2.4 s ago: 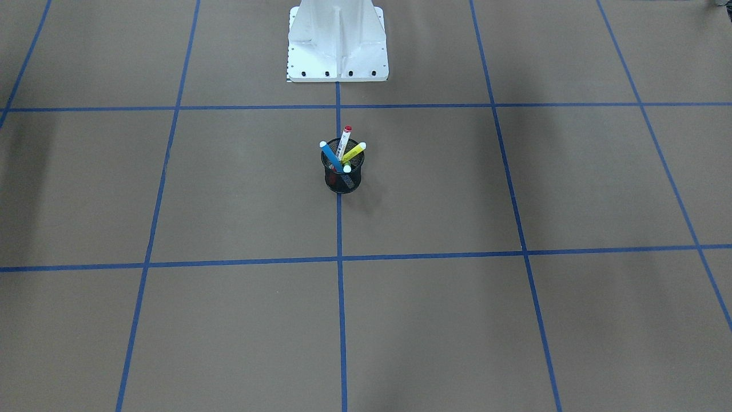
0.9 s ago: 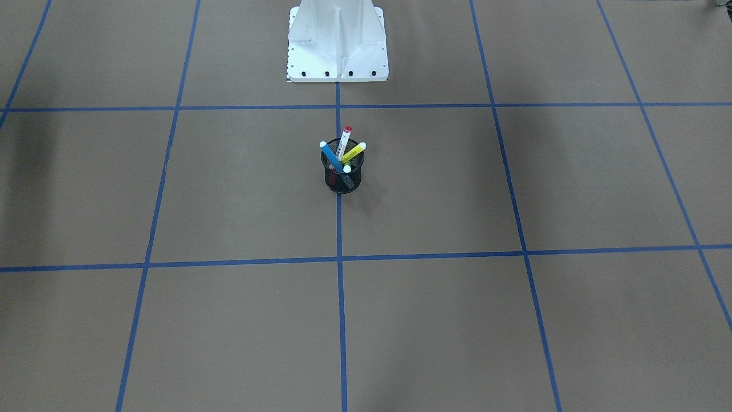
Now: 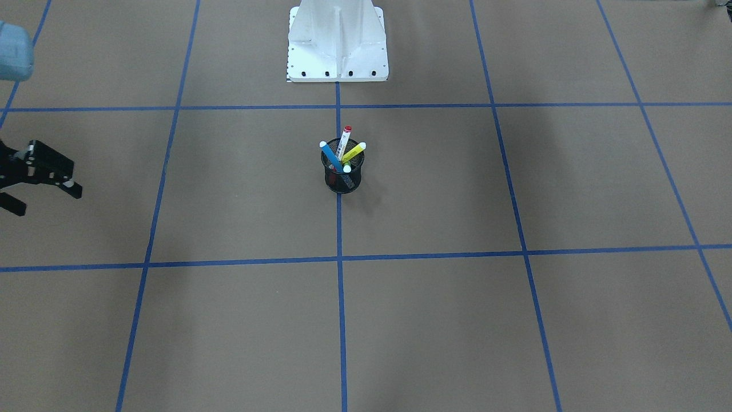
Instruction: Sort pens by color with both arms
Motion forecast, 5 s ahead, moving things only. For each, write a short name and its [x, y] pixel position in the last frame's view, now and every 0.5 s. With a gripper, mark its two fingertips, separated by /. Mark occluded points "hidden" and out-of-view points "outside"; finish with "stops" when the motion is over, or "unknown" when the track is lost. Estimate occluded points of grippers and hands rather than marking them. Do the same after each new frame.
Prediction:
blue pen: [337, 165] [337, 165] [337, 165] [337, 165] [337, 165] [337, 165] [337, 165] [337, 166] [335, 162] [331, 149] [319, 180]
robot's left gripper: outside outside/[717, 172] outside/[707, 174] outside/[701, 175] stops
robot's right gripper: [77, 196]/[24, 213] [205, 170]/[158, 178] [278, 153]/[235, 161] [317, 154]/[282, 160] [332, 146]/[302, 153] [338, 147]/[314, 153] [335, 151]/[316, 155] [333, 150]/[318, 154] [332, 146]/[324, 148] [328, 127]/[320, 130] [318, 126]/[308, 128]

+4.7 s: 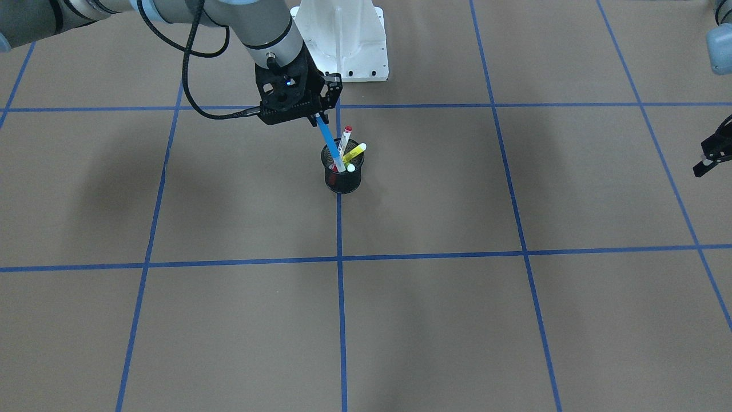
blue pen: [329, 144] [313, 201] [296, 258] [280, 315] [291, 319] [306, 315] [321, 312] stops
robot's left gripper: outside/[697, 175] outside/[696, 175] outside/[695, 175] outside/[692, 175] outside/[691, 175] outside/[690, 175] [698, 200]/[651, 188] [570, 201]/[525, 194] [436, 164]/[391, 163] [367, 151]/[323, 150] [351, 141]/[325, 140]
robot's right gripper: [325, 122]/[316, 124] [311, 143]/[301, 144] [304, 221]/[294, 222] [286, 292]/[276, 291] [284, 295]/[274, 294] [299, 292]/[265, 291] [302, 288]/[257, 288] [282, 276]/[236, 275] [260, 265]/[214, 265] [250, 264]/[203, 264] [249, 264]/[202, 264]

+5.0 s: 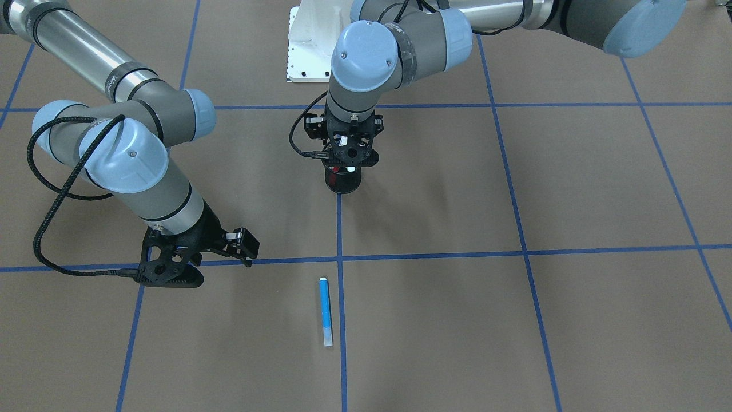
red and white marker: [340, 156] [340, 156] [340, 156] [342, 156] [345, 156] [340, 144] [334, 131] [345, 161] [361, 204] [376, 271] [375, 316]
robot's left gripper: [352, 141]/[325, 140] [352, 136]/[327, 136] [354, 135]/[330, 135] [353, 134]/[335, 134] [348, 134]/[341, 134] [344, 126]/[336, 126] [340, 98]/[331, 97] [348, 98]/[339, 97] [360, 158]/[351, 159] [379, 239]/[370, 241] [370, 295]/[361, 296]

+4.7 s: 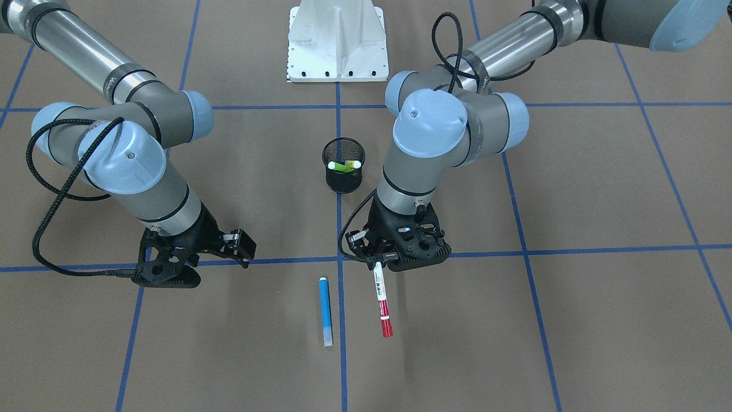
red and white marker: [382, 298] [371, 327] [355, 331] [343, 323] [341, 320] stops
robot's left gripper: [379, 264]/[370, 265] [367, 303]/[359, 304] [354, 297]/[346, 297] [346, 290]/[337, 290] [351, 289]/[332, 288] [358, 281]/[315, 279] [397, 251]/[350, 249] [483, 221]/[435, 213] [522, 217]/[474, 204] stops
robot's right gripper: [246, 265]/[199, 265] [245, 265]/[199, 265] [245, 266]/[198, 265] [244, 266]/[198, 266] [244, 266]/[198, 266] [249, 265]/[202, 265] [265, 246]/[218, 247] [295, 208]/[250, 205] [336, 179]/[295, 173] [349, 168]/[317, 165] [345, 169]/[325, 169]

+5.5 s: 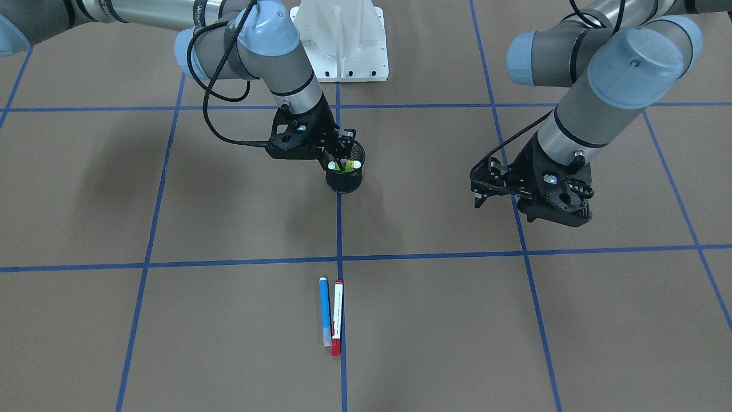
green pen: [343, 169] [344, 169] [343, 171] [333, 180] [324, 189] [331, 238] [340, 279] [347, 316] [354, 327] [359, 321] [358, 315]
robot's left gripper: [526, 218]/[478, 204] [525, 218]/[477, 204] [525, 217]/[477, 204] [525, 218]/[477, 204] [525, 218]/[477, 205] [525, 218]/[477, 204] [539, 221]/[492, 204] [557, 221]/[510, 203] stops
robot's right gripper: [343, 169]/[327, 169] [341, 169]/[330, 169] [341, 164]/[333, 164] [332, 140]/[324, 141] [316, 160]/[307, 161] [325, 219]/[315, 218] [348, 273]/[338, 270] [360, 304]/[350, 301] [358, 313]/[349, 310] [368, 304]/[358, 301] [378, 304]/[352, 295]

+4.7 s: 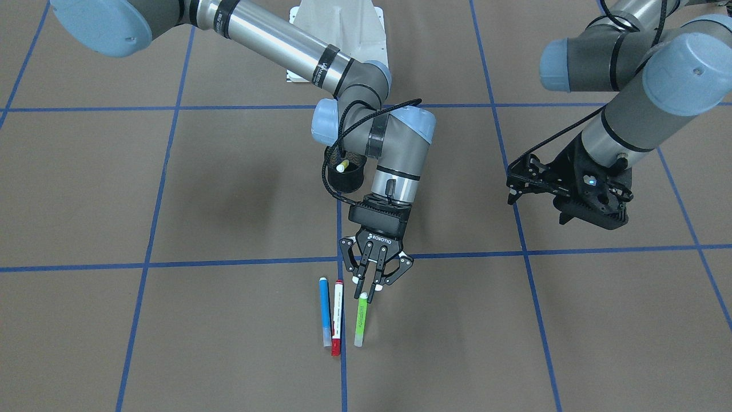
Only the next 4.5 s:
green pen: [361, 319] [355, 313] [349, 307] stops
robot's left gripper: [558, 220]/[511, 201] [557, 220]/[510, 201] [557, 220]/[510, 202] [546, 216]/[499, 203] [501, 201]/[454, 196] [438, 171]/[390, 170] [379, 169]/[332, 174] [362, 174]/[318, 181] [354, 178]/[328, 182] [354, 178]/[333, 181]
robot's right gripper: [369, 304]/[358, 300] [388, 302]/[348, 289] [405, 297]/[357, 286] [383, 302]/[333, 296] [328, 290]/[277, 289] [254, 274]/[201, 280] [226, 270]/[174, 277] stops

